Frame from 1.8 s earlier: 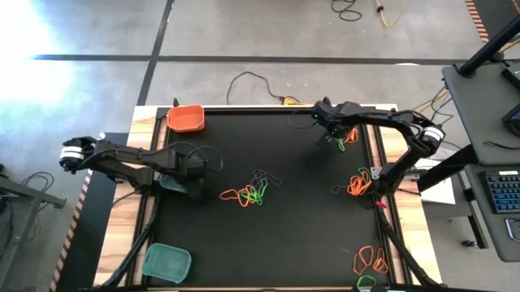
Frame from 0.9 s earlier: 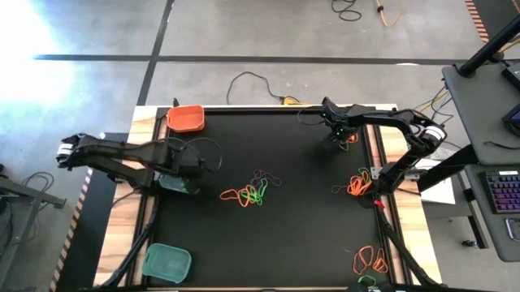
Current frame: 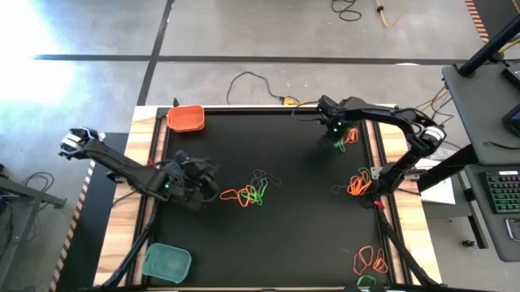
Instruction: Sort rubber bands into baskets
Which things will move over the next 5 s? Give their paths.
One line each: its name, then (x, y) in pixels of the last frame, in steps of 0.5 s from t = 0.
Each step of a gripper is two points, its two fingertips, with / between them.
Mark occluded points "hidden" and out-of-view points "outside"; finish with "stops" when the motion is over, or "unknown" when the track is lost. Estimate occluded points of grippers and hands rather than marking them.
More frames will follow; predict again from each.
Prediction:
green rubber band: (337, 144) (275, 139) (260, 152) (260, 153) (261, 153) hidden hidden hidden hidden hidden hidden
left gripper: (210, 171)/(205, 183) (219, 162)/(224, 170) (219, 162)/(224, 170) (233, 161)/(237, 170) (248, 159)/(249, 170) (253, 158)/(254, 166) (257, 156)/(258, 161) (248, 161)/(248, 163) (213, 177)/(213, 179) (194, 184)/(194, 187) (194, 179)/(193, 185)
right gripper: (337, 142)/(338, 140) (278, 140)/(278, 138) (261, 155)/(261, 152) (275, 168)/(274, 160) (288, 180)/(288, 169) (290, 179)/(289, 169) (291, 179)/(289, 169) (292, 178)/(290, 169) (291, 178)/(290, 169) (288, 188)/(288, 179) (295, 196)/(294, 186)

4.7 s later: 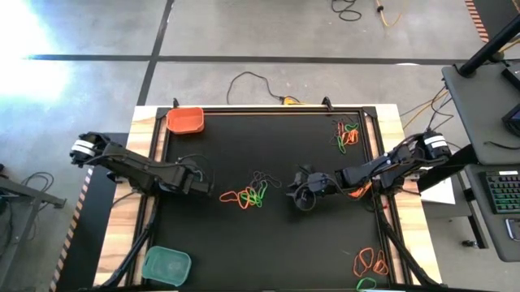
orange rubber band: (353, 187) (353, 187) (353, 187) (353, 187) hidden (355, 189) hidden hidden (249, 151) (231, 152) (231, 154)
left gripper: (192, 183)/(192, 187) (195, 177)/(195, 184) (199, 170)/(197, 181) (214, 152)/(216, 163) (240, 164)/(242, 176) (269, 185)/(270, 199) (274, 189)/(275, 201) (257, 178)/(258, 189) (229, 164)/(232, 173) (222, 165)/(224, 175) (213, 163)/(215, 174)
right gripper: (287, 195)/(287, 186) (300, 197)/(299, 187) (314, 200)/(311, 188) (336, 198)/(333, 186) (350, 195)/(347, 185) (351, 191)/(349, 188) (338, 186)/(337, 183) (303, 171)/(303, 169) (252, 154)/(252, 152) (232, 153)/(232, 151) (232, 155)/(233, 149)

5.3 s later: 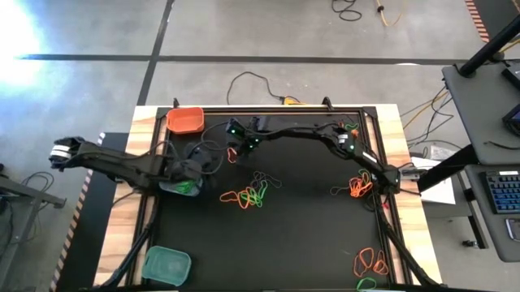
orange rubber band: (232, 155) (232, 155) (232, 155) (232, 156) (233, 157) hidden hidden (201, 122) hidden (187, 122) (187, 122)
left gripper: (208, 160)/(209, 172) (218, 153)/(219, 165) (229, 150)/(232, 161) (231, 153)/(233, 161) (234, 156)/(234, 160) (232, 157)/(233, 159) (214, 141)/(215, 144) (197, 120)/(199, 121) (187, 118)/(191, 121) (184, 118)/(194, 123) (185, 116)/(196, 122)
right gripper: (234, 156)/(236, 146) (252, 153)/(253, 144) (281, 157)/(281, 146) (285, 158)/(285, 148) (289, 160)/(289, 149) (289, 160)/(289, 149) (289, 161)/(289, 151) (286, 166)/(285, 156) (285, 176)/(283, 165) (290, 178)/(288, 167) (291, 178)/(289, 168)

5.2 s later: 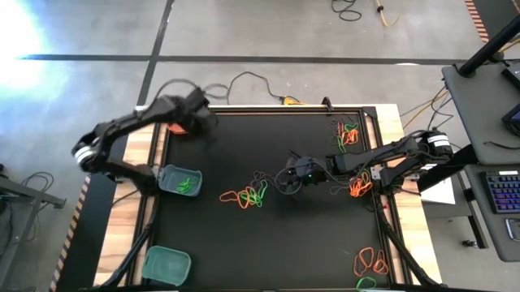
orange rubber band: (229, 196) (229, 196) (229, 196) (230, 196) (232, 193) hidden (188, 110) hidden hidden (185, 123) (185, 123)
left gripper: (193, 122)/(203, 129) (219, 182)/(219, 194) (226, 186)/(226, 197) (232, 190)/(231, 198) (231, 188)/(231, 191) (215, 155)/(216, 158) (187, 106)/(189, 108) (186, 114)/(189, 115) (184, 118)/(191, 121) (184, 117)/(195, 123) (195, 129)/(204, 135)

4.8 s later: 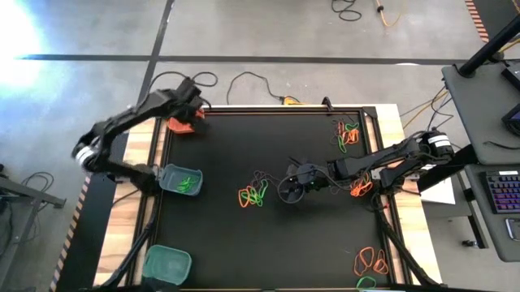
orange rubber band: (244, 198) (244, 198) (244, 198) (240, 190) (230, 171) (219, 151) (205, 132) (192, 118) (188, 121) stops
left gripper: (187, 117)/(197, 122) (208, 147)/(214, 153) (229, 177)/(230, 184) (237, 188)/(236, 196) (226, 173)/(226, 177) (215, 156)/(216, 159) (201, 134)/(203, 136) (189, 117)/(193, 119) (186, 117)/(196, 122) (190, 123)/(199, 129) (213, 152)/(216, 163)
right gripper: (290, 182)/(288, 172) (290, 182)/(288, 171) (290, 181)/(288, 171) (290, 181)/(288, 170) (290, 181)/(288, 170) (289, 182)/(288, 171) (287, 186)/(285, 176) (284, 190)/(283, 179) (284, 190)/(283, 180) (282, 191)/(280, 181) (275, 189)/(274, 179)

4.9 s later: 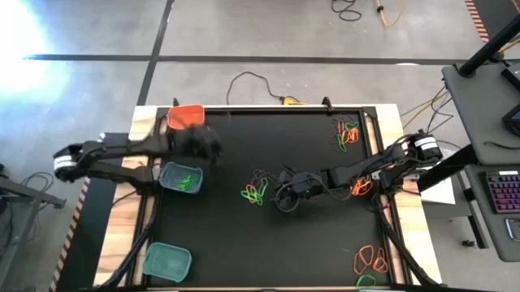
orange rubber band: (251, 195) (251, 195) (251, 195) hidden hidden hidden (190, 119) (188, 121) (187, 122) (187, 122) hidden
green rubber band: (256, 196) (256, 196) (256, 196) (251, 193) (242, 187) stops
green rubber band: (250, 195) (250, 195) (250, 195) hidden hidden hidden (211, 154) stops
left gripper: (210, 149)/(214, 160) (226, 165)/(228, 174) (241, 182)/(241, 187) (238, 180)/(238, 184) (222, 165)/(223, 168) (207, 145)/(209, 147) (192, 121)/(195, 123) (187, 117)/(194, 121) (186, 117)/(195, 122) (190, 124)/(199, 132) (198, 139)/(204, 149)
right gripper: (275, 189)/(274, 179) (274, 189)/(273, 179) (273, 189)/(272, 179) (272, 189)/(272, 179) (272, 189)/(272, 179) (272, 194)/(272, 184) (271, 203)/(272, 192) (271, 206)/(272, 194) (285, 194)/(285, 183) (308, 170)/(307, 160) (318, 155)/(318, 144)

